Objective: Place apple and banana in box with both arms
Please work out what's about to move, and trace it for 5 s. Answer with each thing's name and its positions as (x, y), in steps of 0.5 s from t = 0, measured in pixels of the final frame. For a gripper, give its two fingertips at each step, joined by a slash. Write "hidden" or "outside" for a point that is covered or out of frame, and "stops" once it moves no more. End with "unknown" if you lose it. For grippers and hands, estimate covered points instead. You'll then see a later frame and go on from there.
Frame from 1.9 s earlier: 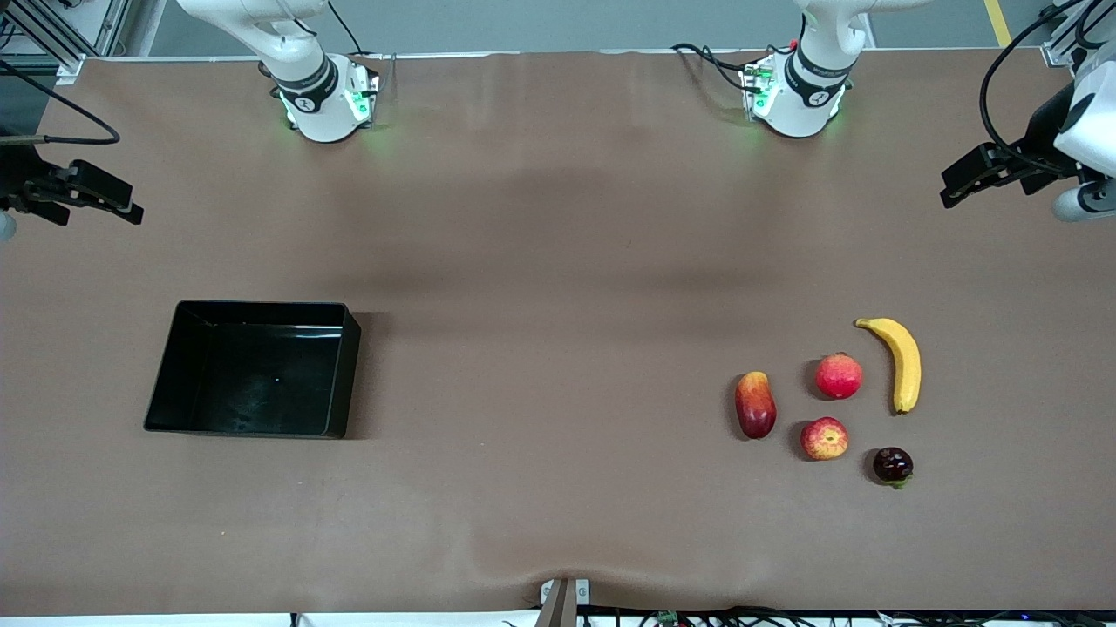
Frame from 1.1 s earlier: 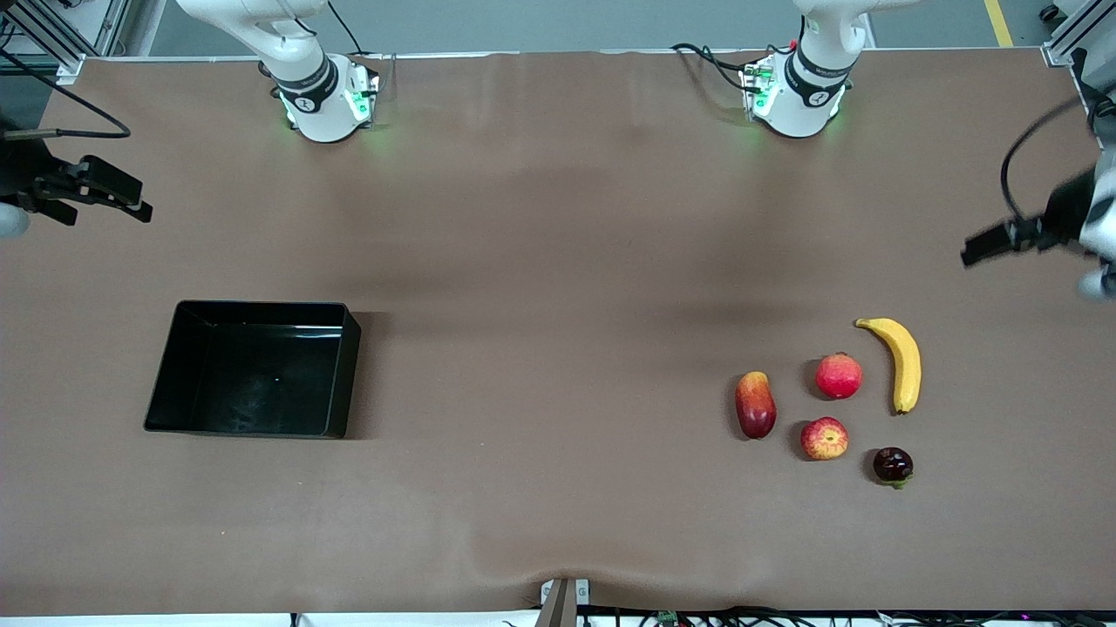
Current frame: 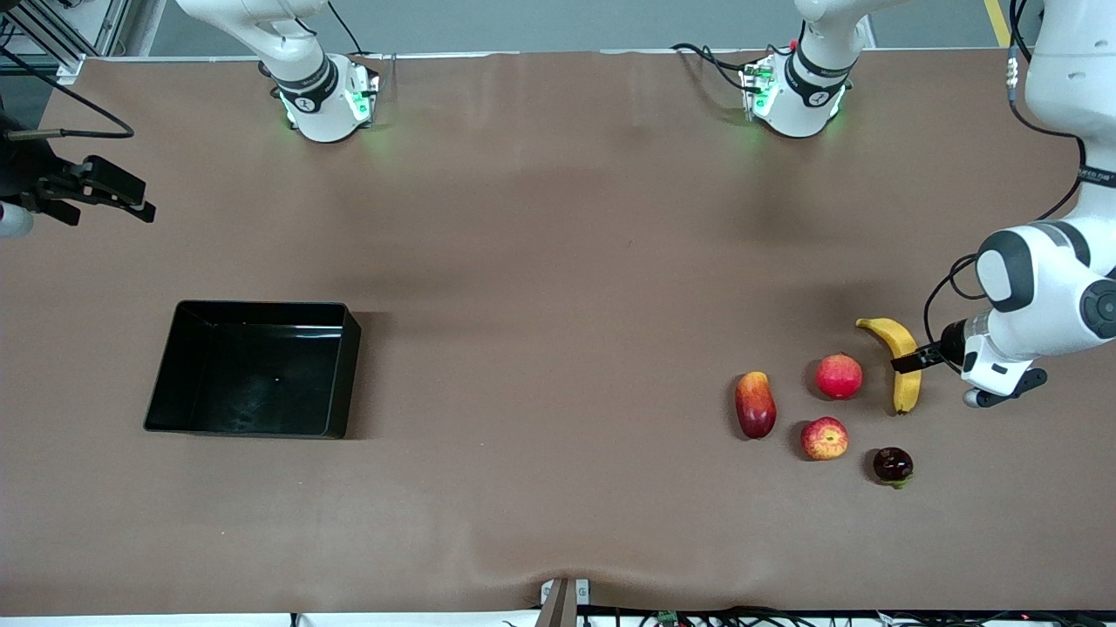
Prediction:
black box: (255, 369) (255, 369) (255, 369) (255, 369) (255, 369) (255, 369) (255, 369) (258, 368) (301, 360) (445, 327) (582, 299)
yellow banana: (900, 357) (898, 361) (917, 355) (936, 338) (939, 326) (933, 319) (924, 319) stops
robot's left gripper: (897, 366)/(936, 349) (891, 361)/(910, 352) (908, 354)/(924, 347) (929, 335)/(951, 330) (932, 322)/(957, 318) (925, 316)/(950, 312) stops
robot's right gripper: (81, 219)/(150, 216) (81, 219)/(150, 216) (82, 226)/(149, 225) (79, 281)/(138, 282) (121, 348)/(171, 344) (143, 369)/(191, 364) (165, 365)/(203, 361) (183, 368)/(187, 368) (211, 370)/(213, 370) (357, 342)/(359, 341) (500, 293)/(502, 293)

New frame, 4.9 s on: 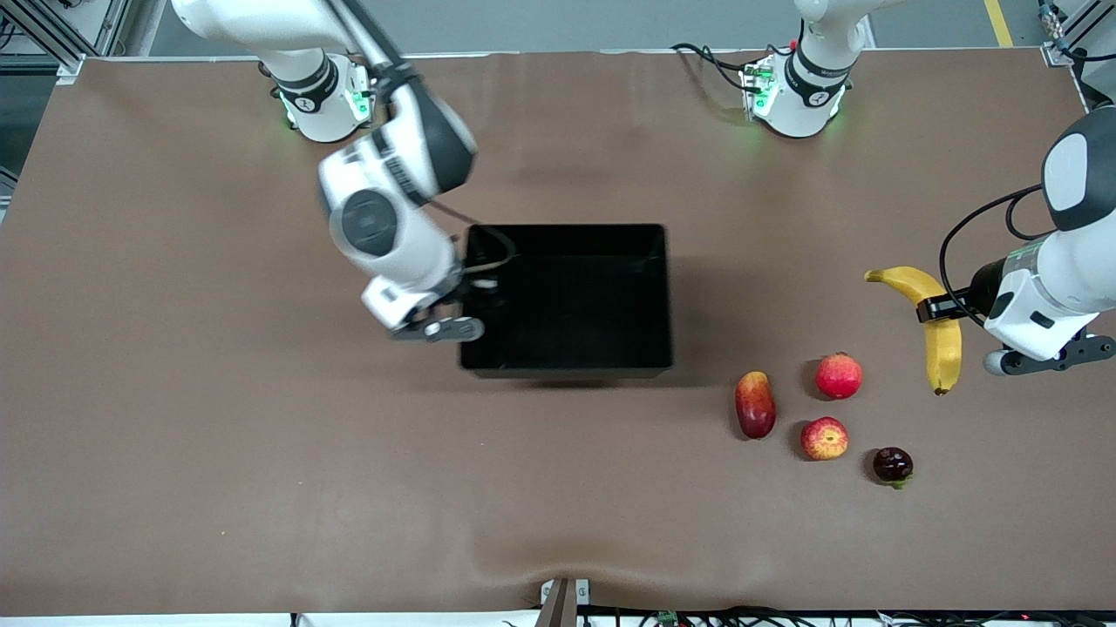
black box: (567, 301) (630, 292) (665, 289) stops
yellow banana: (929, 319) (902, 317) (845, 309) (759, 294) (703, 282) (679, 280) (686, 290) (699, 301) stops
robot's left gripper: (921, 316)/(945, 311) (910, 317)/(934, 312) (841, 309)/(864, 302) (743, 288)/(763, 280) (693, 280)/(710, 271) (670, 279)/(688, 270) (684, 290)/(701, 281) (691, 301)/(711, 290) (720, 314)/(764, 289) (846, 373)/(892, 354) (841, 430)/(885, 418)
robot's right gripper: (472, 300)/(474, 299) (565, 284)/(567, 284) (574, 281)/(591, 281) (563, 275)/(608, 275) (557, 284)/(603, 285) (518, 303)/(566, 300) (408, 329)/(457, 319) (281, 333)/(332, 325) (168, 308)/(225, 304) (92, 249)/(155, 248) (55, 224)/(121, 225)

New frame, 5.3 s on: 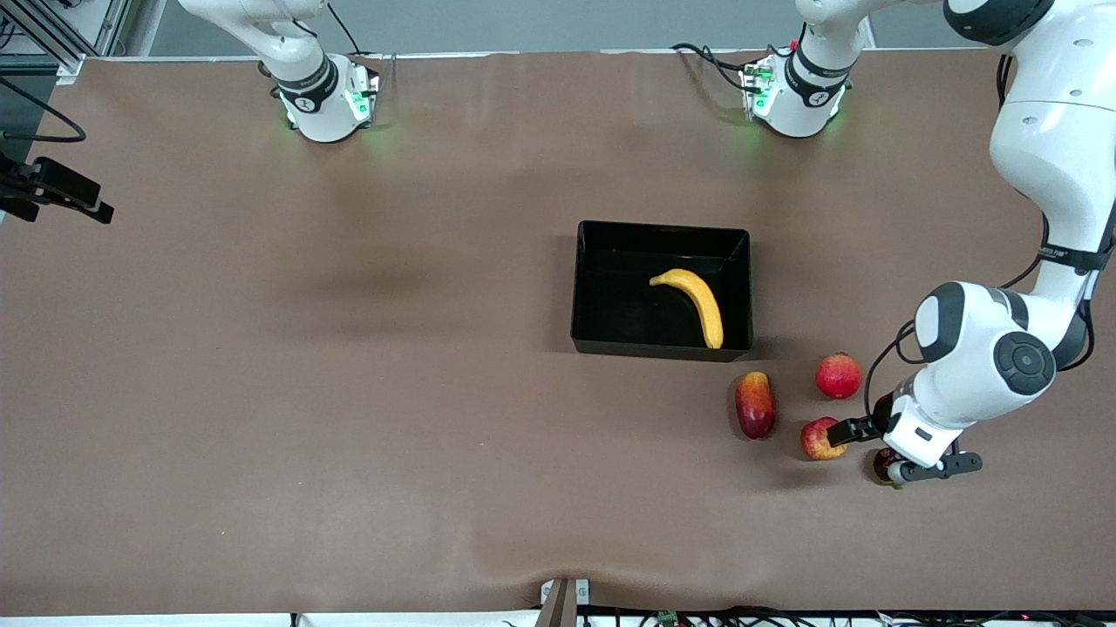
red-yellow apple: (825, 439) (825, 439) (844, 434) (786, 378) hidden hidden hidden hidden hidden hidden (609, 279)
robot's left gripper: (834, 442)/(879, 435) (802, 445)/(845, 439) (828, 445)/(864, 442) (773, 387)/(815, 383) (640, 309)/(680, 300) (599, 283)/(633, 271) (594, 279)/(627, 269) (594, 288)/(626, 278) (593, 301)/(636, 286) (613, 308)/(659, 284) (808, 361)/(860, 327)
robot's right gripper: (39, 215)/(108, 217) (39, 217)/(109, 219) (48, 219)/(118, 219) (49, 219)/(118, 219) (47, 219)/(117, 220) (48, 222)/(118, 223) (59, 226)/(126, 226) (90, 236)/(156, 231) (62, 233)/(134, 229) (69, 224)/(139, 220) (54, 223)/(121, 221)

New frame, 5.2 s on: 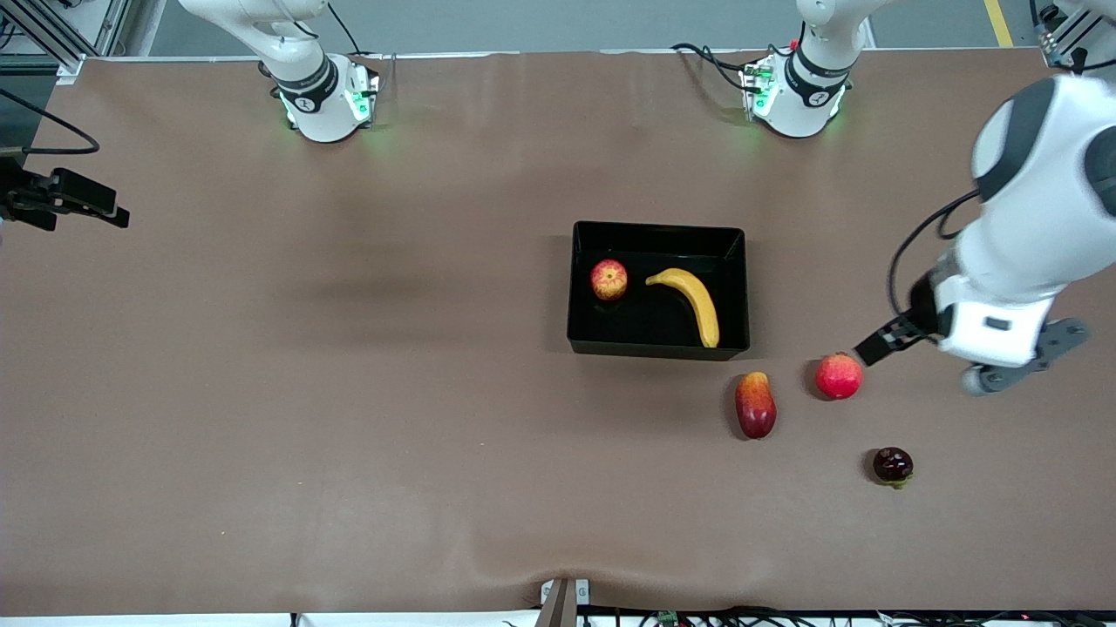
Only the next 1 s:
robot's left gripper: (868, 357)/(922, 325) (932, 286)/(1002, 269) (972, 225)/(1045, 213)

